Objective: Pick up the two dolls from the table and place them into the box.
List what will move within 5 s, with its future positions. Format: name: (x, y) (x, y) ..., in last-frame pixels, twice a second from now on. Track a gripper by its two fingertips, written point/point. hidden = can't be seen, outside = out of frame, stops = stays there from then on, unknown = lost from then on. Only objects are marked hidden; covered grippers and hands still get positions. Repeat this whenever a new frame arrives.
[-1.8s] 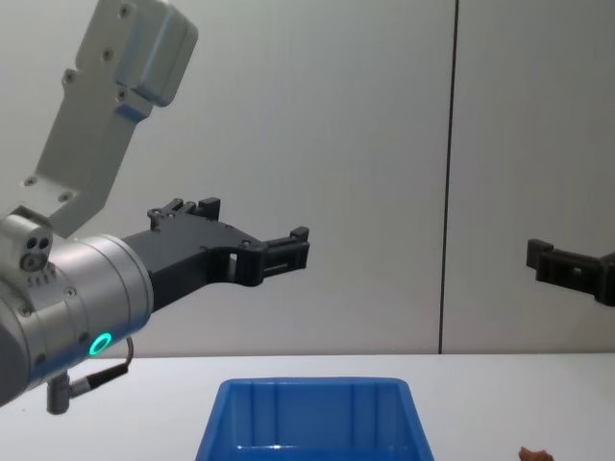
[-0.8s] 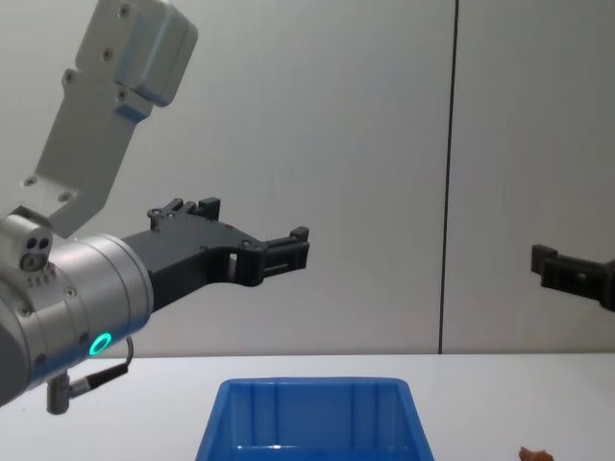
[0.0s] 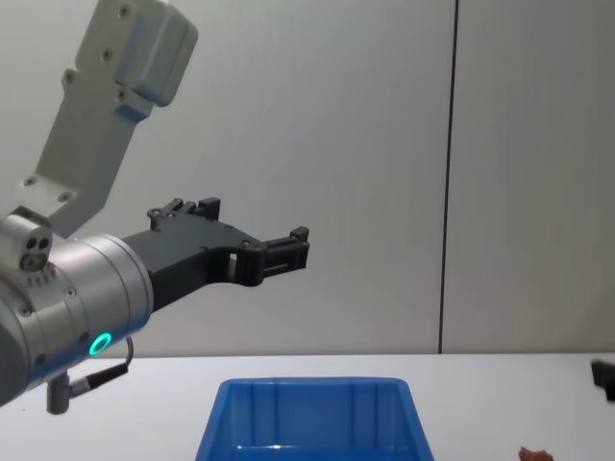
pink toy pig: hidden hidden hidden hidden (613, 413) (587, 359) (467, 348) (395, 342) hidden hidden hidden
right gripper: (597, 373)/(613, 341) outside outside outside outside (569, 395)/(613, 369) (454, 389)/(509, 364) (347, 410)/(408, 374) (306, 446)/(370, 391) (369, 451)/(436, 398) (476, 459)/(536, 426)

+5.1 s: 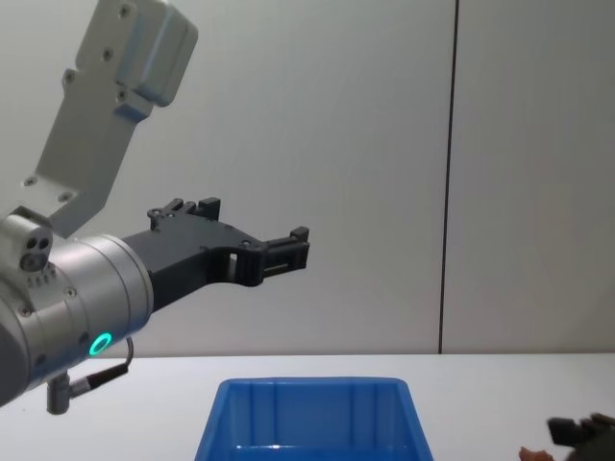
brown toy lion: (536, 457) (536, 457) (536, 457) (516, 456) (496, 406) (442, 349) (351, 372) (303, 453) (298, 455) stops
left gripper: (211, 206)/(302, 235) (211, 206)/(302, 235) (211, 206)/(302, 235) (211, 206)/(302, 235) (211, 206)/(302, 235) (211, 206)/(302, 235) (211, 206)/(302, 235) (211, 206)/(302, 235) (211, 206)/(302, 235) (199, 210)/(290, 239) (132, 242)/(231, 268)
right gripper: (498, 459)/(555, 431) outside outside outside outside (441, 379)/(487, 363) (357, 360)/(409, 339) (338, 375)/(401, 342) (396, 377)/(467, 338) (455, 383)/(522, 342) (478, 384)/(545, 343)

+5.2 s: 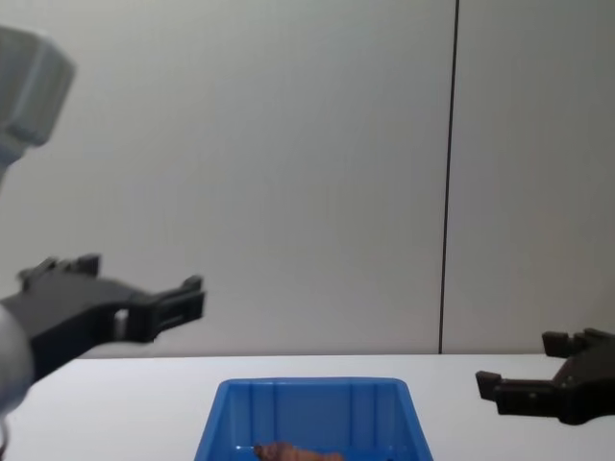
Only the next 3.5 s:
left gripper: (92, 262)/(196, 285) (17, 360)/(129, 376) outside outside outside outside outside (137, 363)/(186, 375)

